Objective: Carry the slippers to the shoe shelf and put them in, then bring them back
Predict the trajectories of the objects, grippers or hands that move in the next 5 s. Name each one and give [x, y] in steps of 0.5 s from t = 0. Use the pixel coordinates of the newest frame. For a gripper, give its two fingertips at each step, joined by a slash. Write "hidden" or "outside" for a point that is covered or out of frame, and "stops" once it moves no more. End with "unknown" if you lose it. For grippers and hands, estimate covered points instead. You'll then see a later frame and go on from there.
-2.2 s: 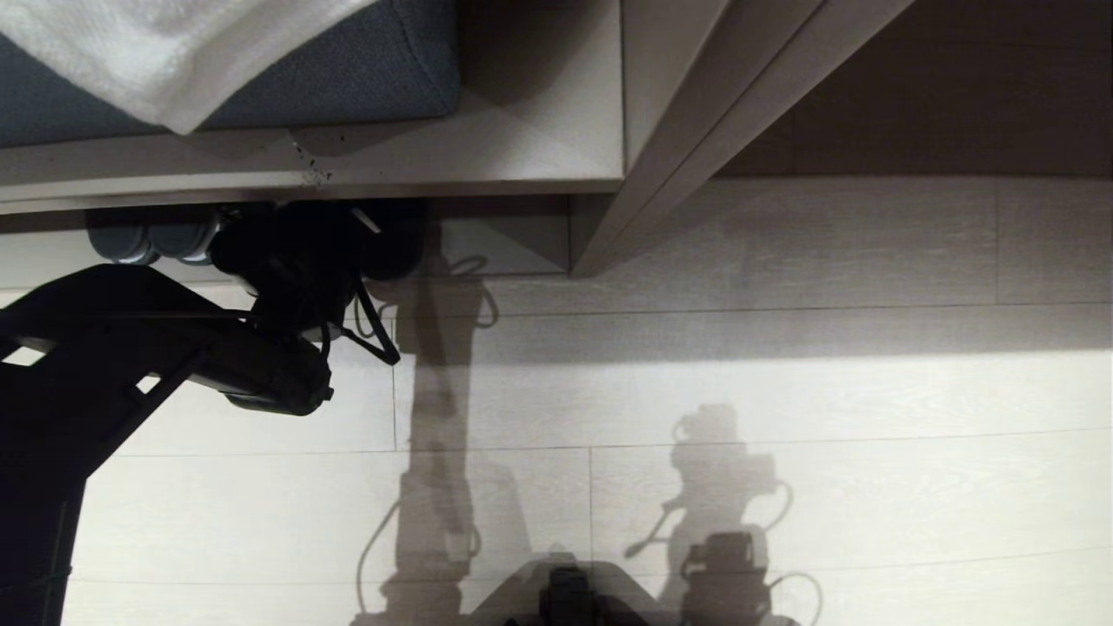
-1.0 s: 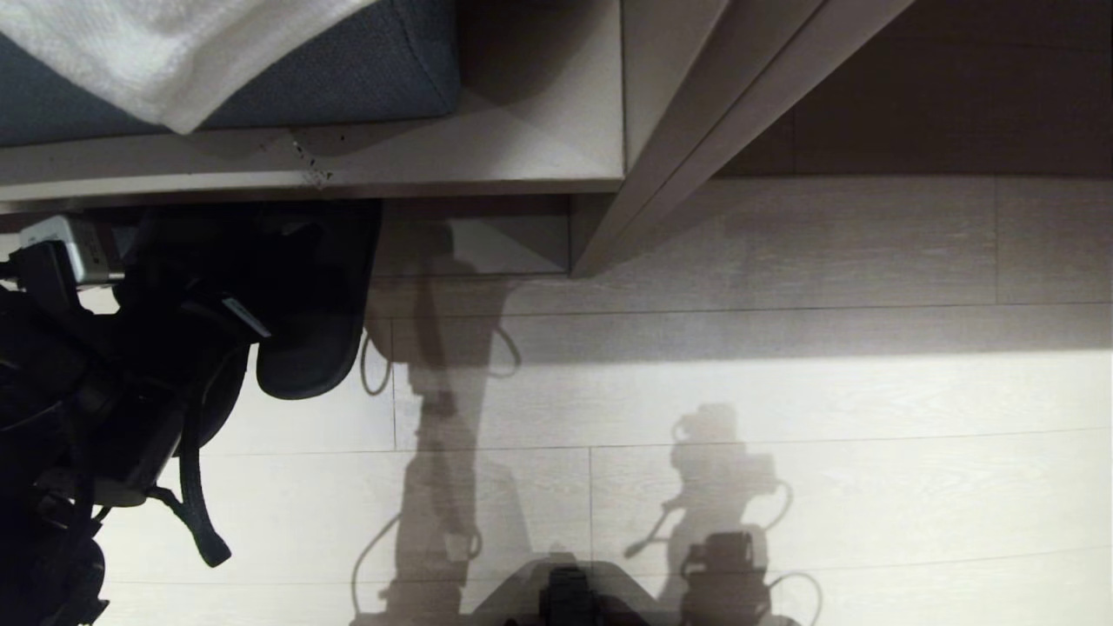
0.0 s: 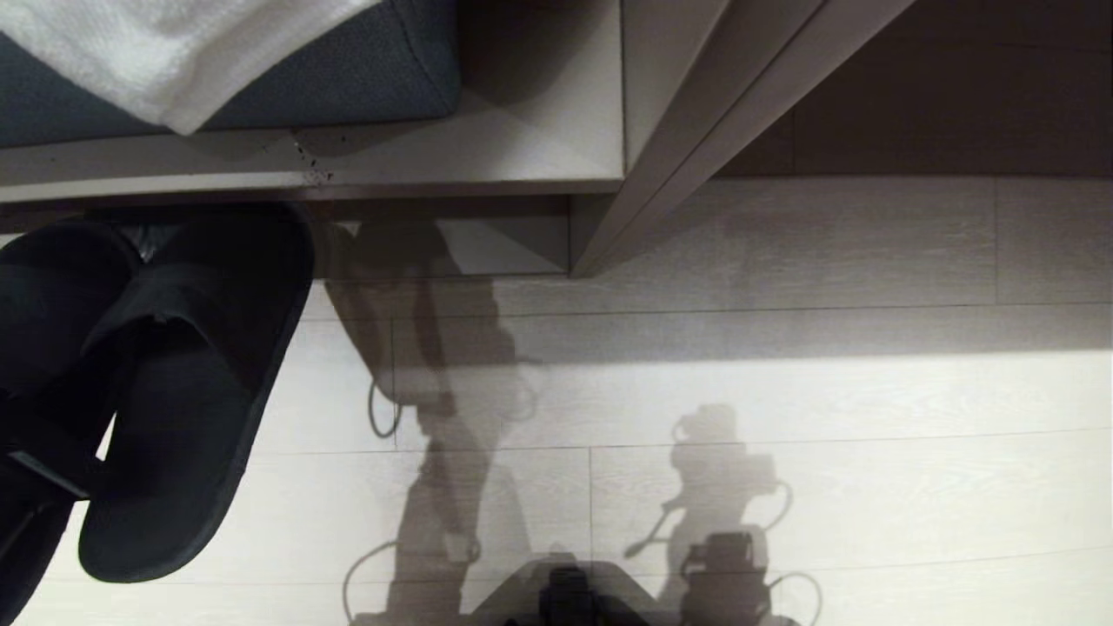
dark grey slipper: [197, 388] [138, 433] [106, 470] [141, 520] [183, 556] [201, 570] stops
dark grey slipper: [24, 400] [17, 354] [5, 368] [15, 477] [36, 549] [47, 571] stops
robot's left gripper: [88, 341]/[93, 340] outside/[1, 419] outside outside outside outside stops

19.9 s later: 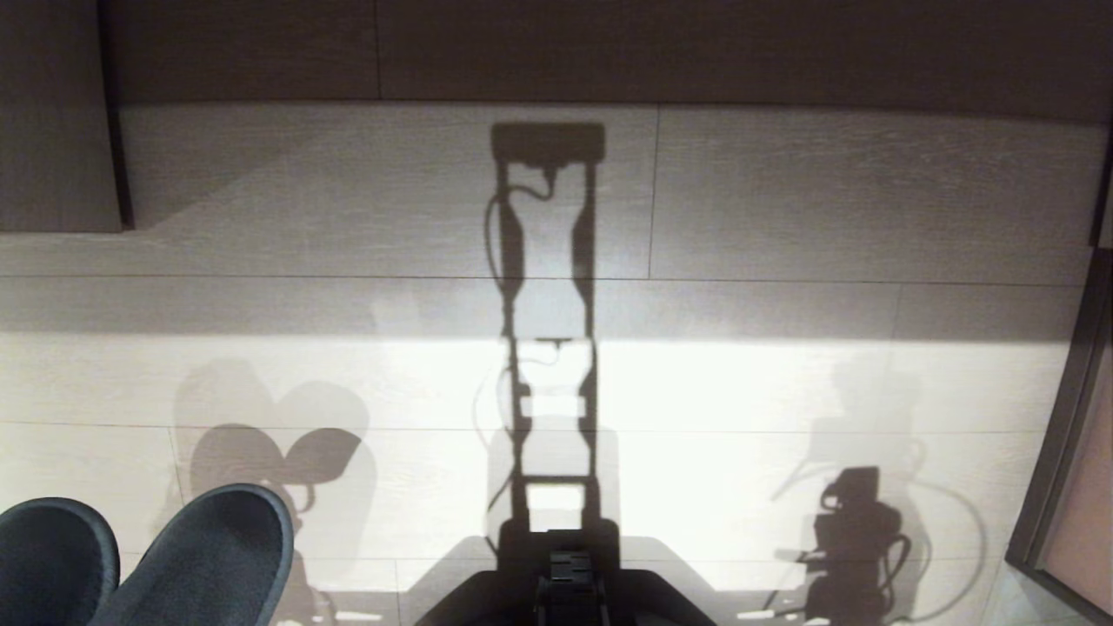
dark grey slipper: [202, 572] [178, 562] [126, 521] [184, 507] [222, 468] [237, 428] [246, 347] [257, 252] [280, 194] [293, 169] [299, 159]
dark grey slipper: [47, 572] [30, 556] [13, 466] [43, 480] [76, 461] [97, 427] [105, 356] [117, 268] [155, 208] [184, 195] [199, 194]
robot's left gripper: outside outside outside [62, 520]/[68, 520] [139, 442]/[144, 442] [163, 404]/[168, 403] [166, 322]/[171, 321] [170, 232]/[175, 231] [207, 182]/[211, 182] [231, 164]/[235, 164] [245, 173]/[249, 173]

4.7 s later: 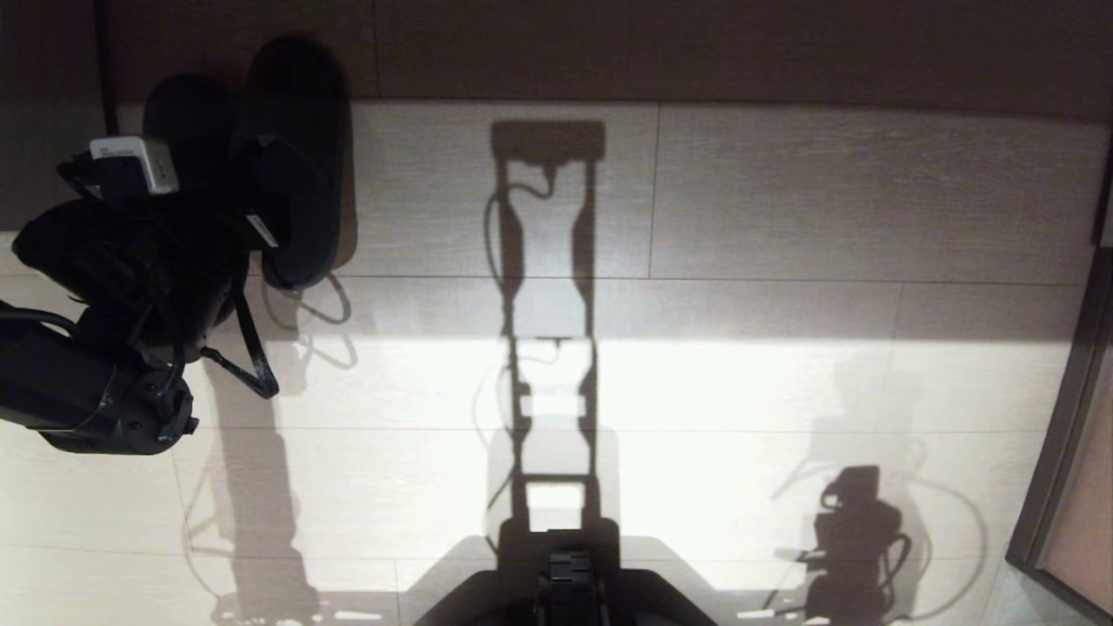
dark grey slipper: [296, 163] [301, 157] [306, 150] [310, 149] [313, 150] [316, 151] stops
dark grey slipper: [191, 195] [203, 193] [215, 192] [219, 191] [218, 191] [217, 191] [205, 208] [196, 225] [207, 234] [230, 231] [230, 231]
robot's left gripper: [234, 166]/[238, 166] [252, 173]/[256, 173] [266, 165]/[269, 165] [269, 165]/[273, 165] [269, 168]/[272, 169] [247, 174]/[299, 175] [231, 191]/[307, 194] [213, 185]/[301, 188] [229, 220]/[317, 222] [245, 238]/[330, 241] [214, 242]/[305, 243]

